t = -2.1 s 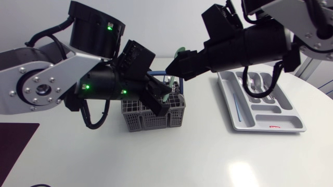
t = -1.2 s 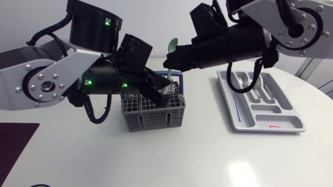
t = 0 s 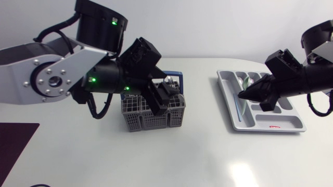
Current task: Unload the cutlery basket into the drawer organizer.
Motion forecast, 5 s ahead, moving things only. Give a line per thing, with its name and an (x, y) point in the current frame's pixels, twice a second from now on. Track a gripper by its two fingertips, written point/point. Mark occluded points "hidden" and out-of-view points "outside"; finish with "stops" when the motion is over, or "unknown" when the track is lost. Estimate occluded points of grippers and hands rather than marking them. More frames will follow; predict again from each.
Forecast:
pale green plastic spoon: (245, 95) (265, 105) (279, 112) (283, 121) (277, 126) (277, 126) hidden hidden hidden hidden hidden
robot's left gripper: (166, 80)/(181, 101) (174, 88)/(182, 112) (178, 95)/(179, 122) (181, 98)/(180, 125) (180, 101)/(178, 126) (183, 95)/(178, 120) (183, 92)/(177, 113) (182, 93)/(175, 109) (181, 98)/(177, 107) (181, 100)/(179, 104) (183, 92)/(182, 95)
robot's right gripper: (237, 97)/(238, 96) (259, 107)/(259, 106) (269, 115)/(269, 114) (273, 126)/(272, 122) (272, 122)/(272, 106) (252, 130)/(252, 110) (237, 139)/(238, 117) (233, 142)/(233, 120) (233, 144)/(233, 122) (232, 146)/(233, 123) (231, 147)/(232, 123)

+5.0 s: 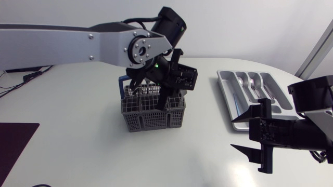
white plastic spoon: (178, 100) (177, 99) (177, 100) (176, 107) (174, 109) (175, 109) (180, 108) (183, 110) (187, 111) (190, 112) (190, 112)
grey cutlery basket with blue handle: (153, 104) (150, 105) (149, 106) (149, 106) (149, 106) (150, 106) (155, 105) (158, 106) (162, 107) (165, 108) (165, 108)
robot's left gripper: (183, 92)/(182, 95) (181, 91)/(180, 95) (179, 92)/(179, 96) (181, 83)/(177, 104) (140, 81)/(142, 109) (109, 91)/(114, 113) (124, 99)/(127, 119) (133, 102)/(136, 123) (114, 79)/(120, 104) (168, 82)/(163, 112) (196, 97)/(183, 123)
robot's right gripper: (231, 147)/(232, 123) (222, 146)/(226, 120) (218, 143)/(224, 118) (216, 144)/(222, 119) (203, 133)/(212, 112) (190, 112)/(201, 98) (186, 110)/(199, 98) (196, 114)/(209, 103) (208, 108)/(224, 95) (215, 121)/(229, 105) (214, 131)/(227, 113)

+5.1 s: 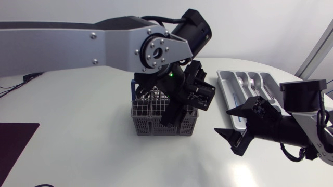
robot's left gripper: (198, 98)/(185, 123) (200, 101)/(186, 121) (199, 104)/(188, 117) (196, 108)/(191, 115) (196, 109)/(194, 112) (197, 109)/(195, 112) (198, 103)/(196, 106) (199, 101)/(197, 105) (202, 106)/(199, 110) (203, 104)/(200, 107) (205, 104)/(201, 108)
robot's right gripper: (214, 131)/(227, 113) (214, 134)/(226, 116) (214, 135)/(226, 117) (215, 138)/(227, 119) (215, 139)/(227, 120) (217, 140)/(230, 120) (216, 142)/(228, 122) (215, 146)/(228, 124) (216, 147)/(228, 125) stops

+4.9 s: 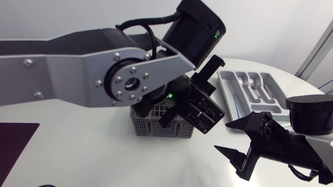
robot's left gripper: (205, 103)/(202, 107) (203, 106)/(199, 110) (202, 114)/(198, 117) (200, 116)/(196, 119) (202, 114)/(198, 117) (212, 89)/(209, 95) (210, 94)/(212, 100) (214, 93)/(218, 97) (213, 94)/(217, 97) (212, 93)/(217, 97) (210, 92)/(220, 102)
robot's right gripper: (214, 148)/(226, 126) (214, 149)/(227, 126) (214, 150)/(226, 127) (212, 149)/(224, 127) (211, 149)/(223, 127) (216, 142)/(230, 119) (219, 125)/(238, 102) (214, 113)/(233, 95) (214, 107)/(223, 99) (216, 104)/(219, 102) (216, 104)/(217, 102)

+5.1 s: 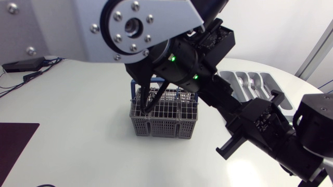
white plastic spoon: hidden (239, 113) (260, 120) (275, 116) (276, 119) (273, 120) (271, 122) stops
robot's left gripper: (206, 89)/(221, 102) (185, 53)/(212, 70) (154, 59)/(179, 79) (145, 67)/(168, 88) (141, 71)/(164, 92) (139, 75)/(161, 96) (134, 75)/(156, 96) (128, 88)/(149, 110) (129, 103)/(147, 125) (132, 106)/(149, 127) (133, 109)/(149, 128)
robot's right gripper: (216, 106)/(217, 104) (225, 116)/(226, 115) (247, 124)/(248, 122) (265, 119)/(266, 118) (270, 122)/(270, 121) (268, 122)/(268, 119) (270, 121)/(269, 110) (244, 111)/(246, 95) (195, 116)/(199, 101) (188, 110)/(189, 108) (191, 114)/(192, 113)

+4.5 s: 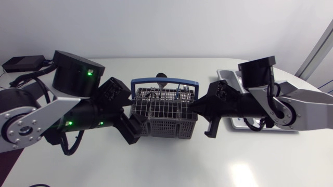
grey cutlery basket with blue handle: (164, 109) (164, 109) (164, 109) (163, 108) (163, 108) (163, 108) (163, 108) (169, 109) (172, 110) (172, 110) (169, 110)
robot's left gripper: (132, 106)/(149, 127) (133, 109)/(149, 128) (129, 122)/(142, 143) (130, 101)/(146, 118) (127, 95)/(143, 110) (120, 108)/(134, 126) (123, 122)/(134, 138) (128, 102)/(140, 115) (129, 90)/(142, 101) (130, 90)/(143, 102) (133, 86)/(147, 97)
robot's right gripper: (188, 110)/(189, 108) (191, 114)/(192, 113) (208, 103)/(208, 102) (205, 97)/(205, 96) (205, 97)/(205, 96) (200, 91)/(200, 90) (190, 86)/(190, 85) (190, 96)/(191, 96) (193, 98)/(193, 97) (208, 108)/(208, 107) (193, 120)/(194, 120)

